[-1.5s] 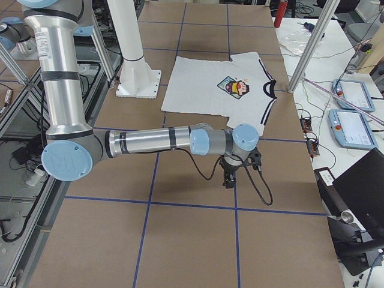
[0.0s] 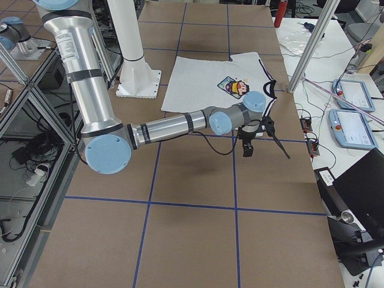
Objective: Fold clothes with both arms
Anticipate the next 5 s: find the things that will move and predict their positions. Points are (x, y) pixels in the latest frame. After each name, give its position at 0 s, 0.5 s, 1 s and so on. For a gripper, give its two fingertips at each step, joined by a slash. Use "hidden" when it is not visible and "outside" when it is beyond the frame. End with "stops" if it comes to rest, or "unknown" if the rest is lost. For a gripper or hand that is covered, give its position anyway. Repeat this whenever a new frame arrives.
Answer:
robot's left gripper: outside outside outside outside outside outside outside outside outside outside outside/(235, 2)
robot's right gripper: (241, 140)/(245, 156) (264, 124)/(265, 139) (267, 125)/(264, 138) (264, 129)/(261, 141) (263, 132)/(261, 140) (262, 135)/(261, 137) (263, 124)/(263, 124) (255, 99)/(255, 99) (259, 97)/(259, 97) (262, 101)/(261, 104) (261, 89)/(259, 101)

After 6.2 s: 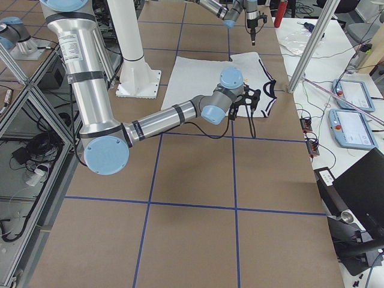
robot's left gripper: (253, 42)/(253, 46) (254, 49)/(254, 53) (255, 51)/(255, 53) (256, 52)/(256, 54) (255, 53)/(255, 54) (257, 53)/(257, 53) (258, 47)/(258, 47) (256, 61)/(256, 61) (261, 66)/(261, 66) (256, 62)/(257, 64) (234, 56)/(234, 56)
robot's right gripper: (240, 100)/(235, 116) (235, 102)/(230, 119) (235, 102)/(230, 119) (236, 103)/(230, 120) (236, 102)/(231, 119) (236, 103)/(230, 120) (236, 103)/(231, 120) (236, 104)/(231, 121) (236, 105)/(231, 122) (235, 99)/(229, 114) (208, 85)/(201, 97)

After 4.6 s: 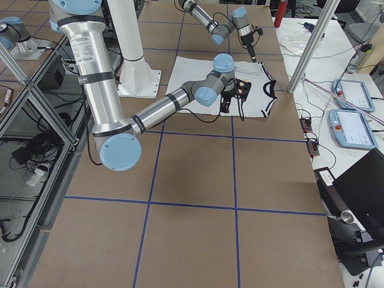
robot's left gripper: (254, 61)/(254, 63) (231, 55)/(232, 55) (218, 47)/(219, 46) (216, 47)/(216, 46) (215, 48)/(216, 47) (215, 47)/(215, 46) (215, 48)/(215, 47) (213, 48)/(214, 47) (198, 50)/(200, 50) (184, 54)/(186, 57) (179, 56)/(182, 60)
robot's right gripper: (233, 97)/(227, 112) (204, 84)/(197, 95) (179, 87)/(169, 96) (168, 95)/(157, 103) (167, 102)/(156, 109) (167, 105)/(156, 112) (166, 108)/(160, 111) (165, 107)/(165, 107) (165, 104)/(165, 104) stops

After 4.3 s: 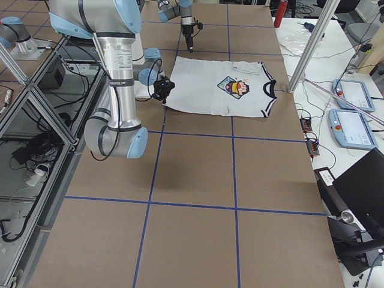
white printed T-shirt: (218, 87) (218, 87) (218, 87) (218, 87) (218, 87) (216, 87) (211, 86) (212, 86) (218, 87) (223, 88) (229, 88)
robot's left gripper: (190, 51)/(192, 54) (180, 56)/(183, 60) (178, 56)/(181, 61) (177, 57)/(179, 61) (177, 59)/(178, 60) (175, 56)/(175, 56) (169, 53)/(169, 53) (169, 50)/(169, 50) (191, 47)/(192, 47) (219, 47)/(219, 47) (233, 52)/(233, 52)
robot's right gripper: (165, 103)/(165, 104) (165, 103)/(165, 103) (165, 103)/(165, 103) (165, 103)/(165, 103) (165, 103)/(165, 103) (165, 101)/(165, 101) (155, 101)/(155, 101) (156, 100)/(156, 100) (178, 96)/(178, 96) (208, 99)/(208, 99) (226, 102)/(226, 102)

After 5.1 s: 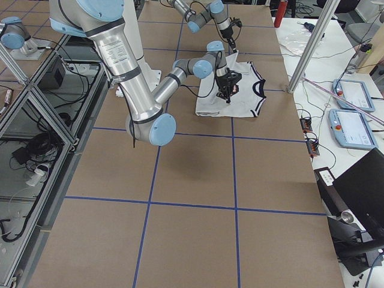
white printed T-shirt: (230, 88) (232, 88) (234, 89) (235, 89) (235, 89) (235, 89) (235, 89) (235, 89) (234, 90) (228, 92) (207, 97)
robot's left gripper: (237, 53)/(237, 53) (247, 53)/(247, 53) (250, 54)/(250, 55) (253, 49)/(254, 51) (250, 49)/(252, 51) (247, 48)/(248, 50) (248, 46)/(249, 49) (248, 46)/(249, 48) (247, 46)/(249, 48) (243, 44)/(244, 45) (224, 35)/(224, 35)
robot's right gripper: (231, 103)/(230, 104) (247, 110)/(246, 110) (250, 111)/(250, 111) (252, 102)/(250, 106) (234, 94)/(227, 105) (222, 99)/(212, 109) (215, 107)/(205, 115) (211, 111)/(206, 115) (208, 111)/(207, 111) (198, 108)/(198, 109) (167, 100)/(167, 101)

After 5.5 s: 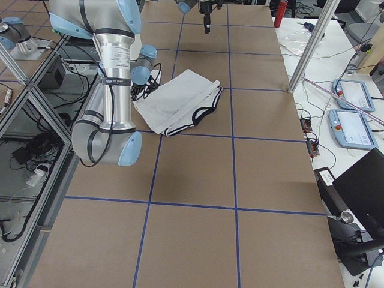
white printed T-shirt: (177, 103) (176, 103) (175, 103) (175, 103) (175, 103) (175, 103) (179, 101) (185, 98) (198, 94) (212, 90) (221, 88)
robot's left gripper: (208, 35)/(209, 33) (198, 45)/(200, 46) (187, 58)/(191, 60) (182, 66)/(185, 70) (184, 69)/(187, 72) (185, 71)/(187, 73) (189, 70)/(189, 70) (206, 65)/(206, 65) (242, 64)/(242, 64) (259, 64)/(260, 65) (244, 56)/(247, 57)
robot's right gripper: (135, 99)/(134, 99) (135, 95)/(130, 98) (180, 86)/(169, 93) (202, 89)/(192, 98) (206, 91)/(195, 100) (206, 92)/(196, 101) (207, 92)/(197, 101) (208, 90)/(198, 99) (209, 87)/(199, 96) (210, 85)/(201, 95) (209, 81)/(200, 91)

